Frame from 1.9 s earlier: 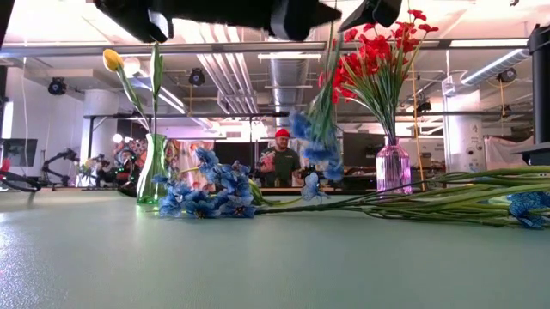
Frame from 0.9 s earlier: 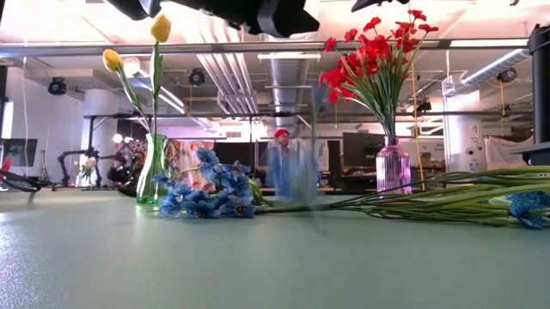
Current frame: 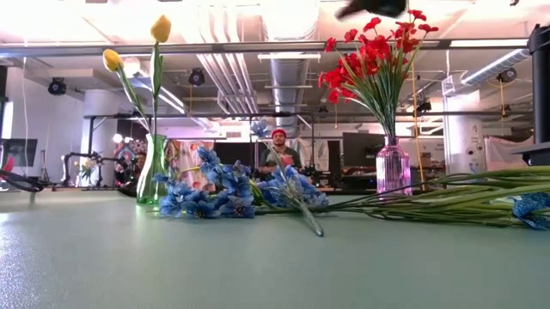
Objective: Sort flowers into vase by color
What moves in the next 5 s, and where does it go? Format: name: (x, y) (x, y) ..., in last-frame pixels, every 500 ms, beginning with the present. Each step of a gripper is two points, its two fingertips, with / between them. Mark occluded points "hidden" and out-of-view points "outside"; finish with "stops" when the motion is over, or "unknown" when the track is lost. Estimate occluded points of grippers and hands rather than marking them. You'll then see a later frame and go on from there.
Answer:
small light-blue flower bunch: (292, 190) (292, 191) (293, 192) (292, 182) (287, 129) (282, 76) (348, 18) hidden hidden hidden hidden
robot's left gripper: outside (190, 3)/outside outside outside (170, 25)/(149, 6) (175, 17)/outside outside outside outside outside outside
robot's right gripper: outside/(337, 7) (332, 54)/(369, 86) (280, 152)/(326, 169) (274, 187)/(314, 197) (292, 183)/(293, 183) (281, 84)/(283, 85) outside outside outside outside outside

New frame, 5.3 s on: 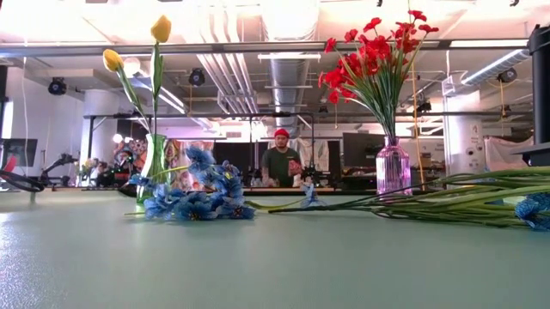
blue flower bunch with long green stems: (468, 200) (468, 200) (468, 200) (468, 200) (468, 200) (468, 200) (468, 200) (468, 200) (468, 200) (468, 199) (463, 167)
robot's left gripper: outside outside outside outside outside outside outside outside (351, 90)/(369, 67) (362, 192)/(376, 202) (361, 220)/(367, 230)
robot's right gripper: outside outside outside outside outside outside/(535, 4) outside outside outside outside outside

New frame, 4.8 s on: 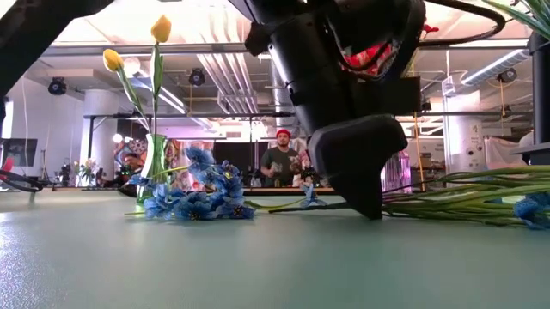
blue flower bunch with long green stems: (468, 198) (455, 120) (441, 41) (332, 19) (419, 7) hidden hidden hidden hidden hidden hidden
robot's left gripper: (364, 217)/(373, 232) (348, 217)/(349, 217) (325, 82)/(325, 82) (339, 2)/(339, 2) outside outside outside outside outside outside outside

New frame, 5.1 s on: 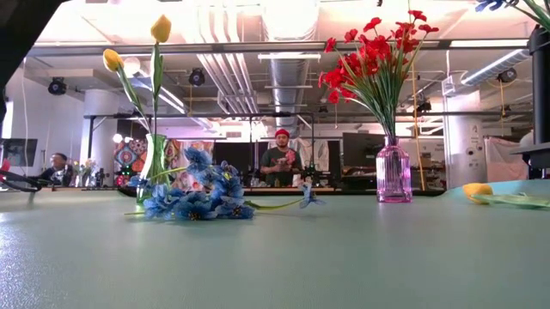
robot's right gripper: outside outside outside outside outside outside outside outside outside outside outside/(539, 7)

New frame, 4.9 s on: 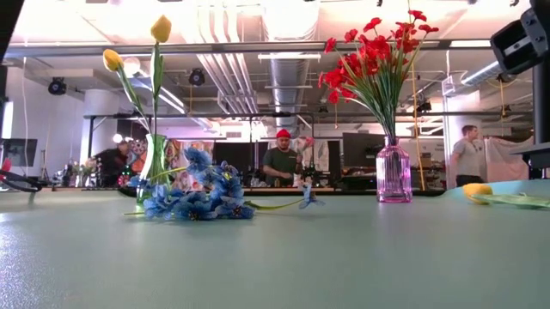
blue flower bunch with long green stems: hidden (493, 2) (494, 3) (503, 15) (492, 16) (479, 17) (468, 16) (490, 12) (507, 7) (506, 4) (505, 3)
robot's right gripper: outside/(538, 1) outside/(539, 13) outside/(538, 15) outside/(539, 21) outside/(541, 27) outside/(541, 28) outside outside outside outside outside

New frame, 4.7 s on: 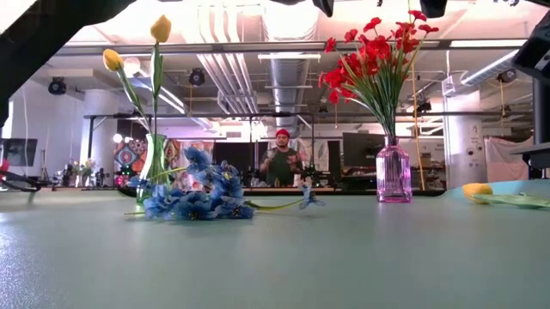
blue flower bunch with long green stems: (505, 3) (505, 3) (502, 7) (498, 9) (499, 12) stops
robot's left gripper: outside outside outside outside outside outside (426, 53)/(436, 31) (332, 76)/(333, 59) (270, 118)/(269, 118) (251, 141)/(264, 142) (235, 188)/(254, 194)

